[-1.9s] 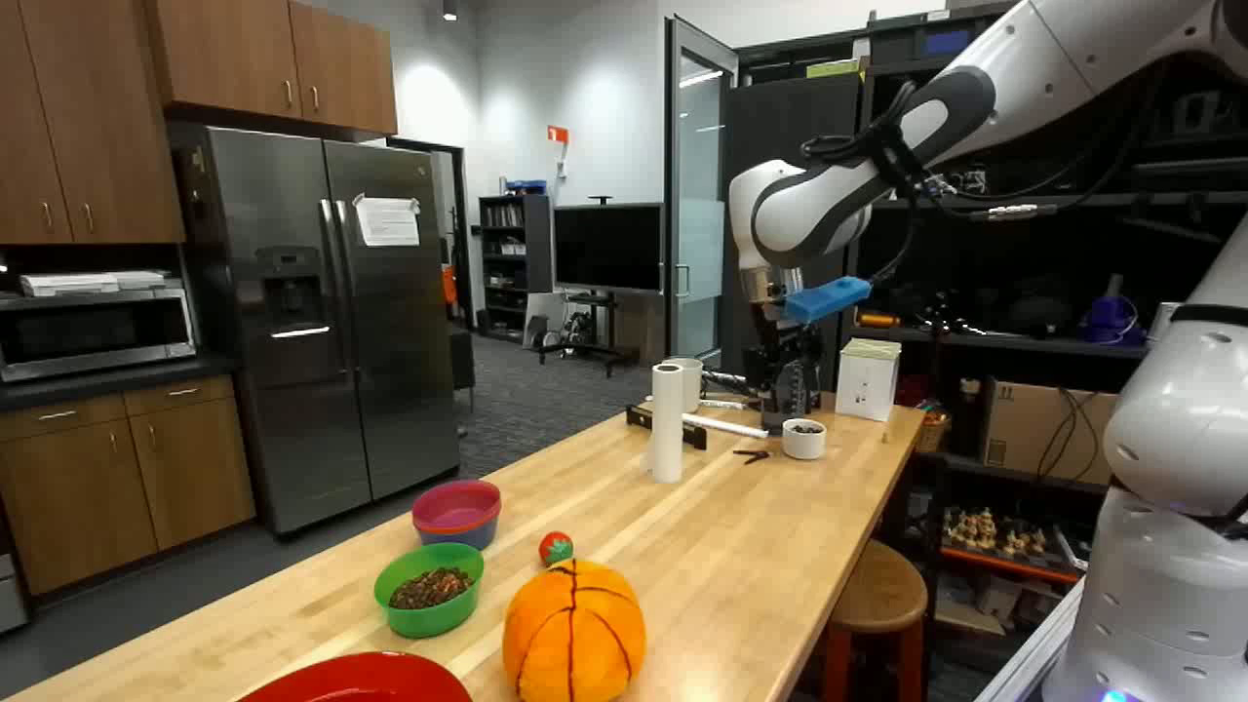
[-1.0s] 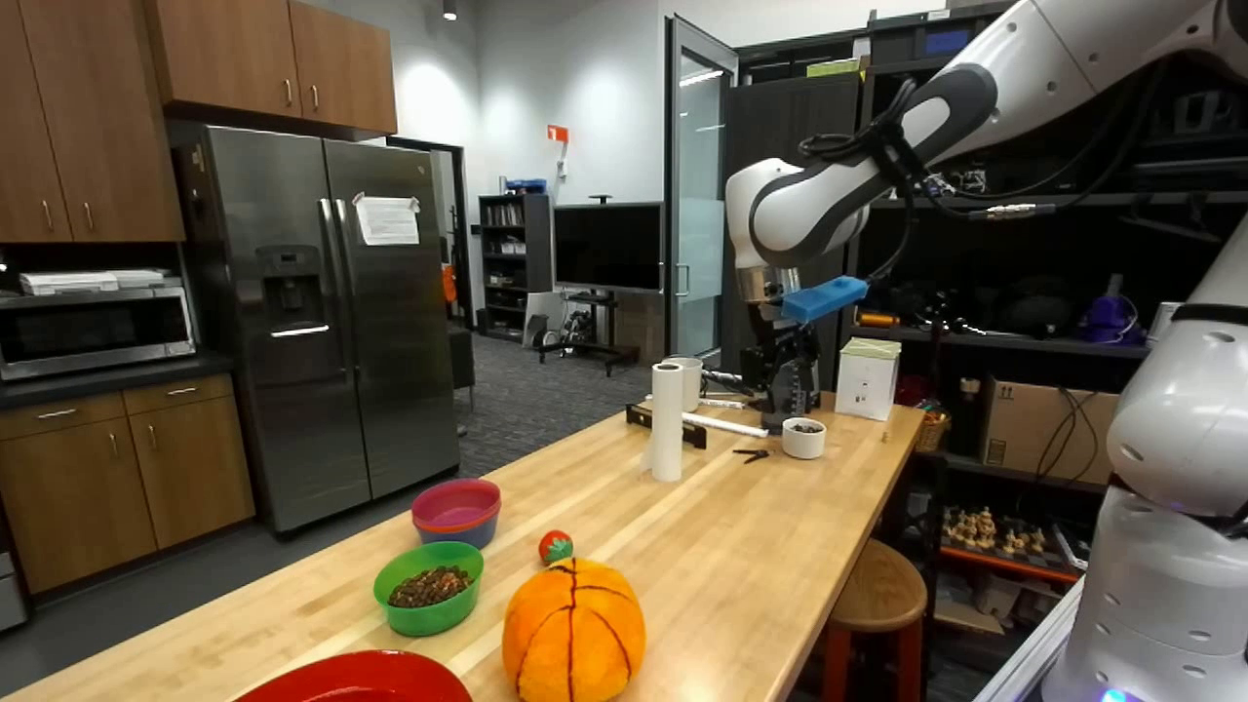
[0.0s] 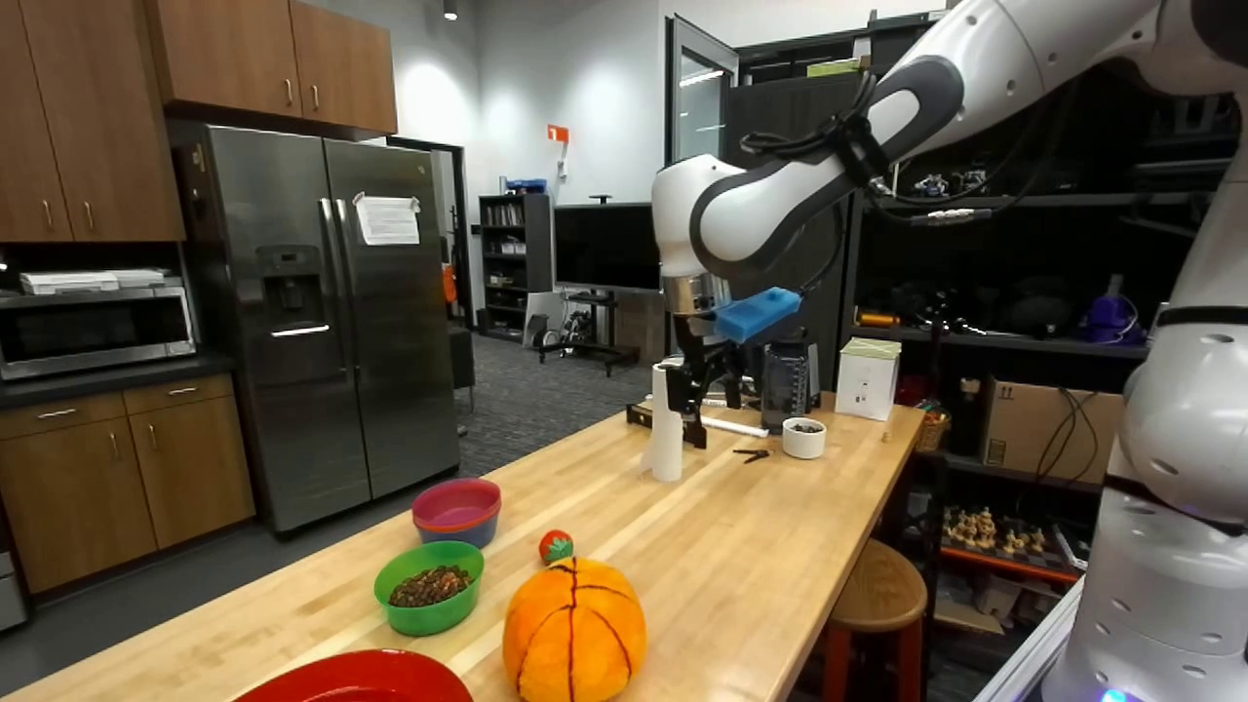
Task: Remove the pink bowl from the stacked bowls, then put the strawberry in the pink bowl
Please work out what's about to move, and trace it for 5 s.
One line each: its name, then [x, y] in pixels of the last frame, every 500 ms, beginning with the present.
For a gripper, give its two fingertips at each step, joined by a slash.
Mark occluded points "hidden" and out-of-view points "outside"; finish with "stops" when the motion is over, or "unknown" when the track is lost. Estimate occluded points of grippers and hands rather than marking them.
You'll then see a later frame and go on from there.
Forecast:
gripper: [733, 410]/[698, 436] [676, 431]/[629, 454] [620, 458]/[562, 475] [582, 471]/[519, 480] [564, 474]/[504, 474] [545, 483]/[487, 482] [519, 498]/[490, 498] [501, 499]/[498, 499] [498, 495]/[495, 495] [498, 480]/[495, 480] [510, 481]/[505, 481]

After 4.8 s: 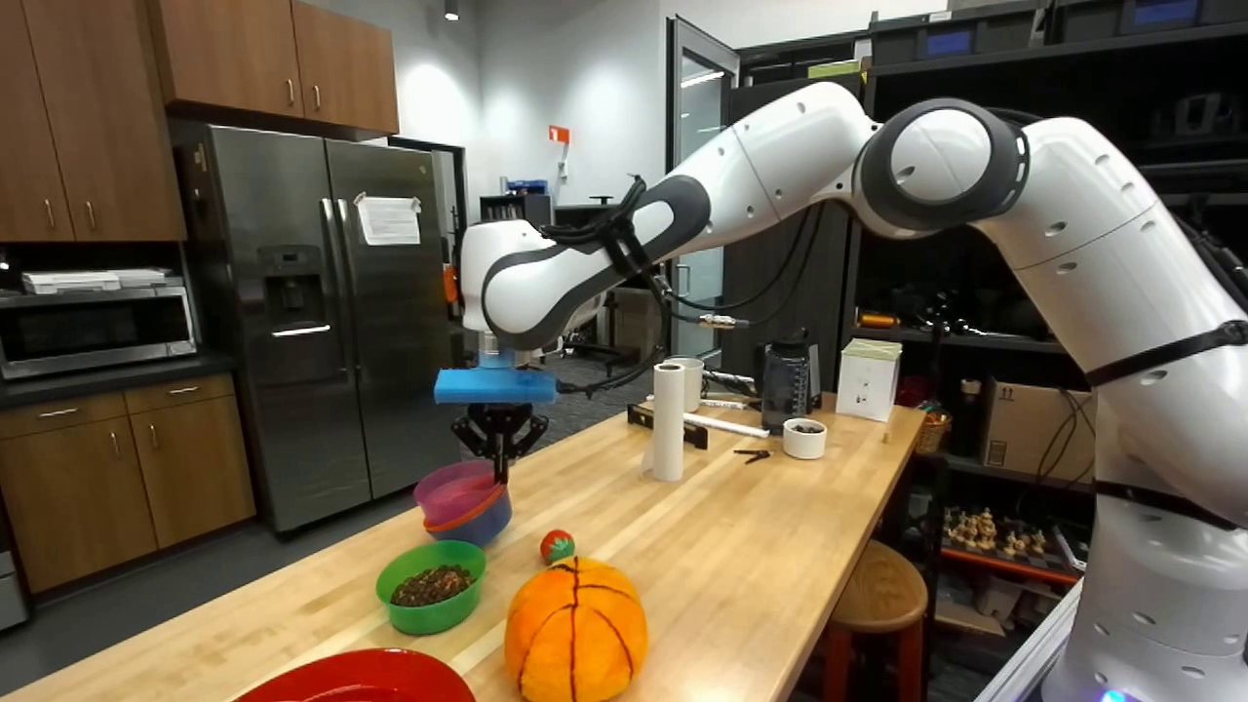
pink bowl: [458, 493] [460, 500] [461, 507] [462, 513] [462, 513] [463, 513] [468, 516] [469, 516] [463, 504] [464, 485] [495, 465]
gripper: [504, 479]/[502, 479] [511, 482]/[511, 482] [521, 486]/[506, 487] [535, 483]/[487, 486] [543, 483]/[481, 488] [538, 495]/[492, 500] [521, 506]/[512, 507] [514, 504]/[512, 504] [508, 483]/[505, 483] [507, 468]/[504, 468] [532, 443]/[529, 443]

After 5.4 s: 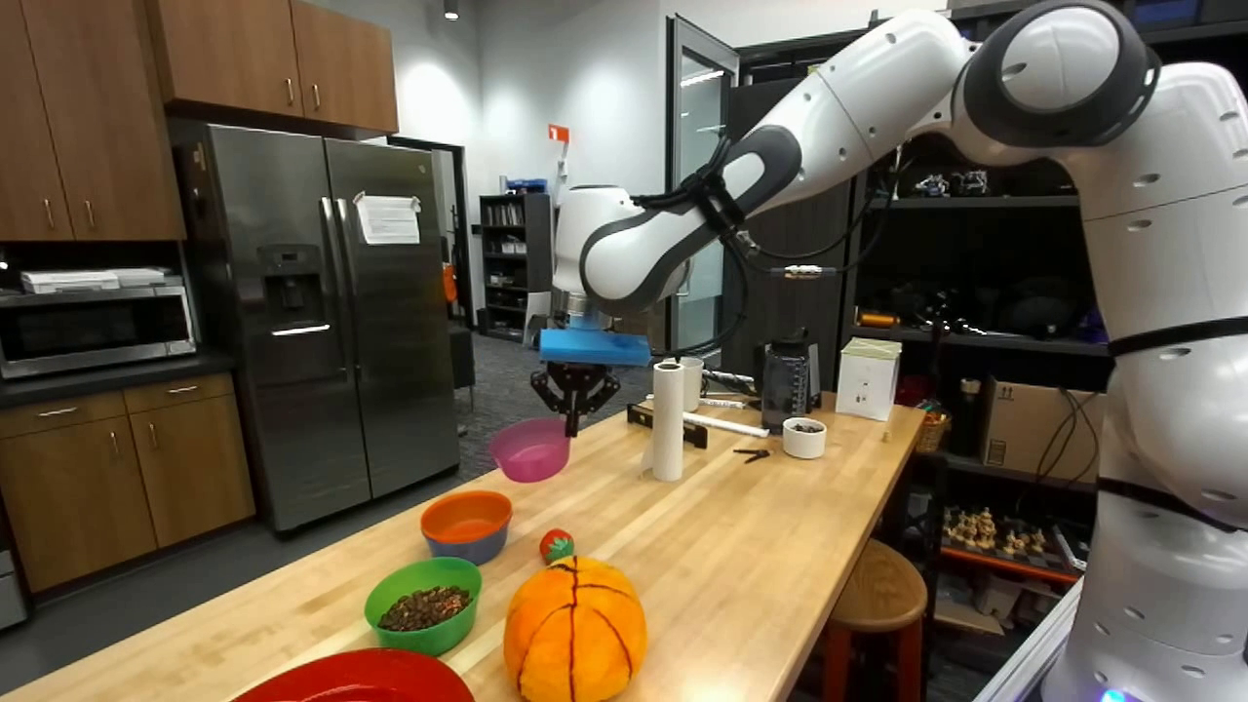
pink bowl: [530, 450] [579, 466] [638, 493] [697, 487] [751, 472] [766, 465] [768, 478] stops
gripper: [572, 435]/[570, 435] [618, 452]/[616, 452] [675, 477]/[673, 477] [739, 474]/[736, 474] [791, 463]/[788, 463] [807, 456]/[804, 456] [804, 462]/[801, 462] [809, 463]/[781, 459] [796, 446]/[746, 442] [760, 439]/[710, 440] [723, 447]/[675, 456]

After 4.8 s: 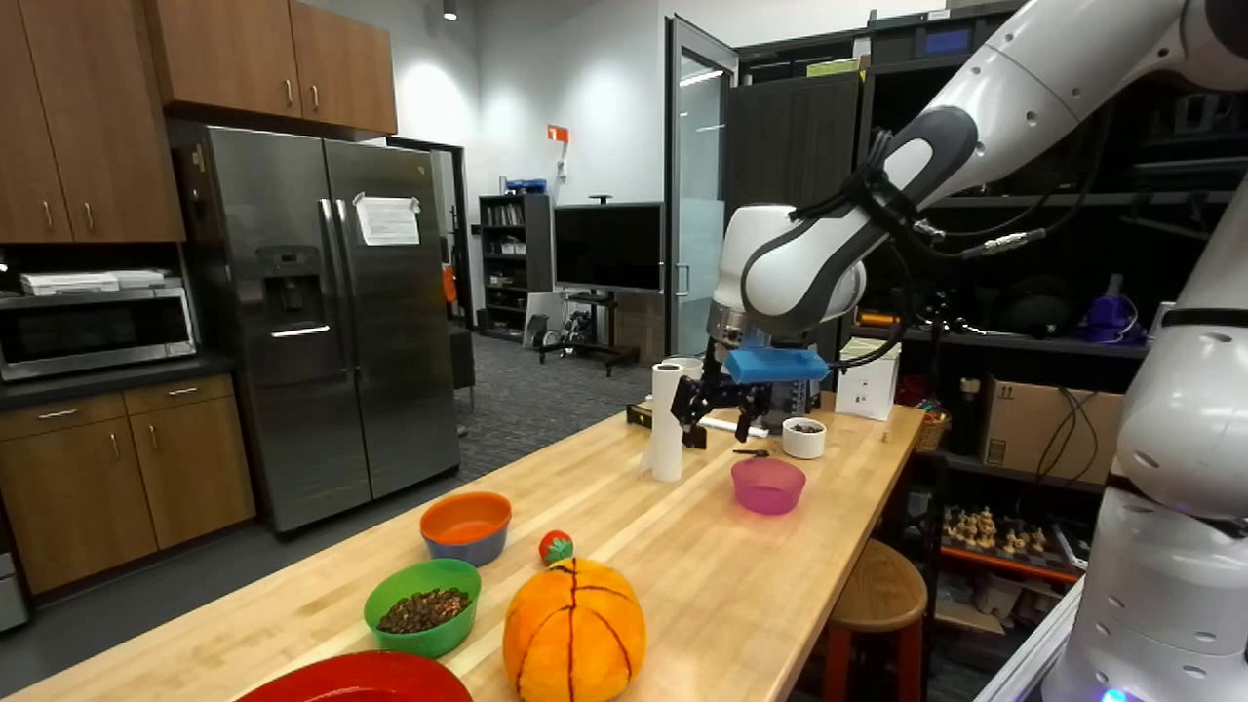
toy strawberry: [556, 548] [556, 548] [556, 548] [557, 548] [557, 548] [564, 543] [588, 522] [646, 487] [708, 466] [753, 455] [781, 459]
gripper: [738, 441]/[689, 446] [701, 463]/[655, 478] [650, 491]/[604, 512] [608, 511]/[560, 534] [585, 528]/[540, 550] [574, 542]/[548, 556] [598, 521]/[573, 534] [662, 486]/[638, 496] [725, 461]/[702, 469] [768, 453]/[744, 460] [797, 461]/[772, 468]

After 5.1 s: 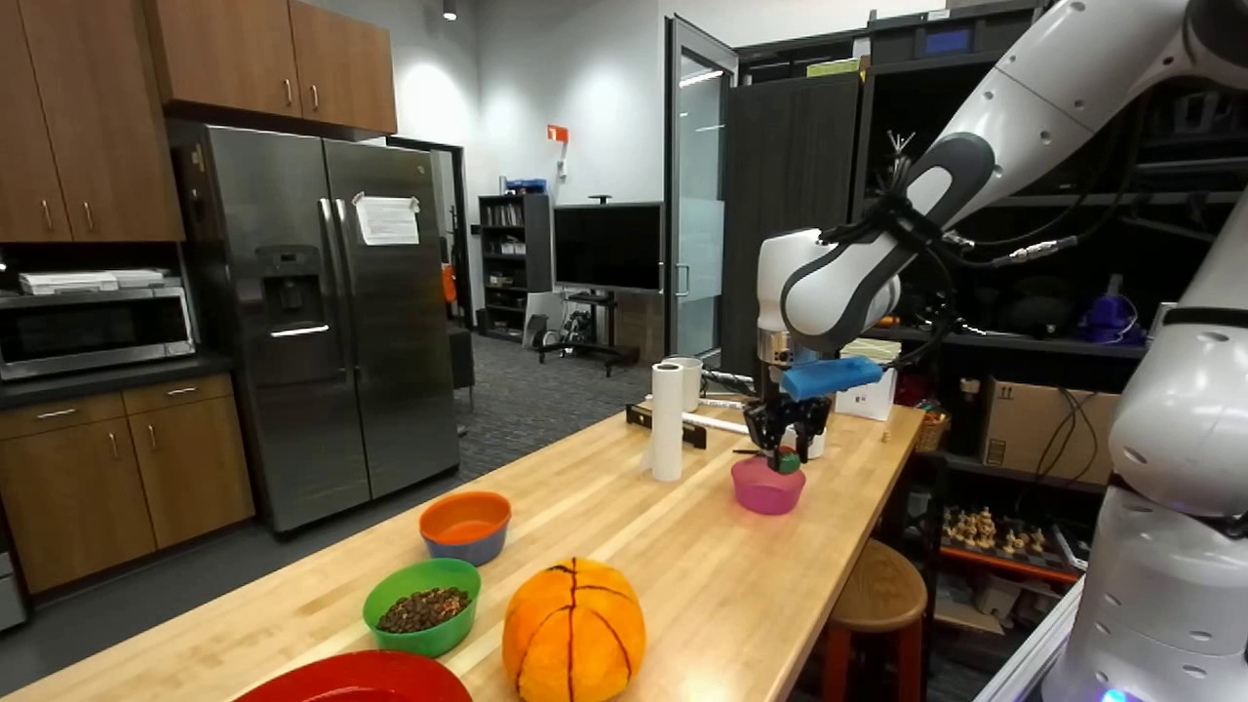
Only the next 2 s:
toy strawberry: [784, 460] [784, 460] [774, 487] stops
gripper: [799, 462]/[775, 469] [800, 461]/[776, 469] [800, 455]/[761, 468] [788, 448]/[744, 464] [777, 446]/[736, 463]

